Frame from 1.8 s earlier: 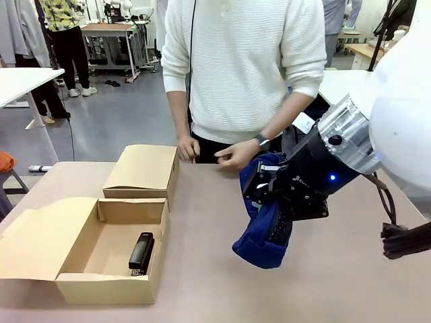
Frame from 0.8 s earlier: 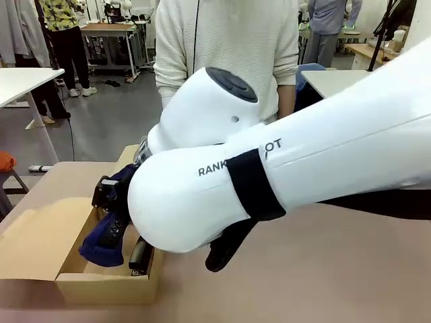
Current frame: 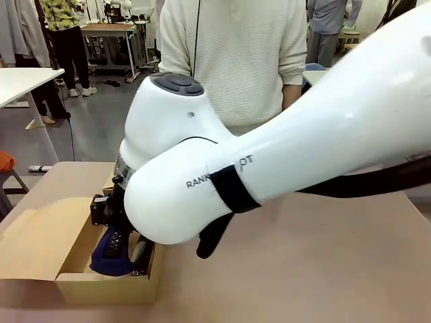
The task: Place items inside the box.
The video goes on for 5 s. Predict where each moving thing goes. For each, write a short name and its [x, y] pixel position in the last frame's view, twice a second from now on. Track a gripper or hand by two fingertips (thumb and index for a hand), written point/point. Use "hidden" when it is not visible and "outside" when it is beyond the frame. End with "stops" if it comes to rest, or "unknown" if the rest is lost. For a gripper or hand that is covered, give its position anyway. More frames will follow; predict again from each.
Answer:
blue zippered pencil case: [117, 233] [112, 243] [115, 246] [116, 246] [119, 244] stops
hand on the left: outside [195, 161]/[191, 169] [210, 162]/[205, 171] [214, 161]/[210, 170] [208, 162]/[204, 171] outside [203, 167]/[198, 176] outside [209, 166]/[204, 176] stops
robot's right gripper: [120, 237]/[117, 236] [114, 248]/[111, 247] [119, 257]/[116, 257] [135, 257]/[102, 250] [132, 258]/[104, 252] [133, 250]/[94, 242] [171, 223]/[129, 208] [190, 228]/[148, 210] [220, 196]/[186, 166] [359, 146]/[348, 94] outside

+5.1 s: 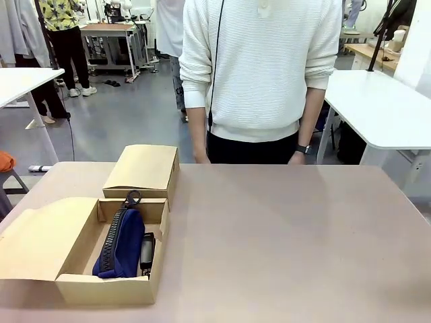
robot's left gripper: outside outside outside outside [8, 157]/[14, 136] [8, 157]/[14, 136] [7, 165]/[13, 140] [2, 215]/[14, 188] outside/[5, 210] outside/[4, 227] outside/[8, 232]

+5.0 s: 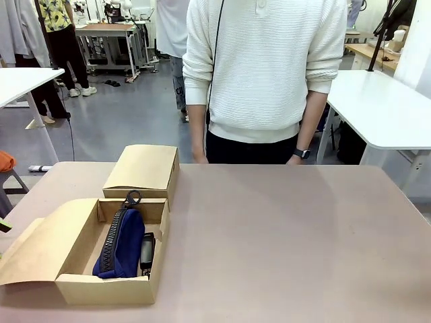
cardboard box with hinged lid: [88, 250] [87, 250] [86, 249] [86, 248] [85, 247] [84, 244] [84, 239] [92, 237] [100, 237] [106, 240] [112, 244]
robot's left gripper: outside/[8, 232] outside outside/[5, 239] [6, 269]/[19, 240] [23, 256]/[34, 230] [28, 237]/[37, 211] [28, 211]/[32, 185] [34, 188]/[41, 161] [67, 166]/[71, 142] [105, 173]/[110, 150] [118, 214]/[129, 190]

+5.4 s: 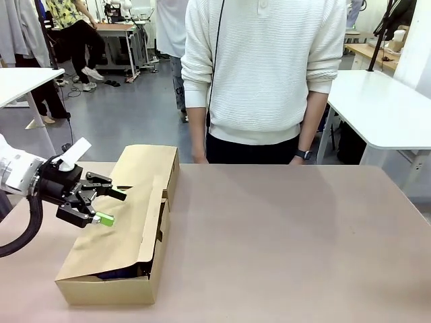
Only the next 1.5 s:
robot's left gripper: [115, 222]/[127, 198] [76, 205]/[90, 182] [1, 195]/[23, 201] [3, 186]/[24, 200]

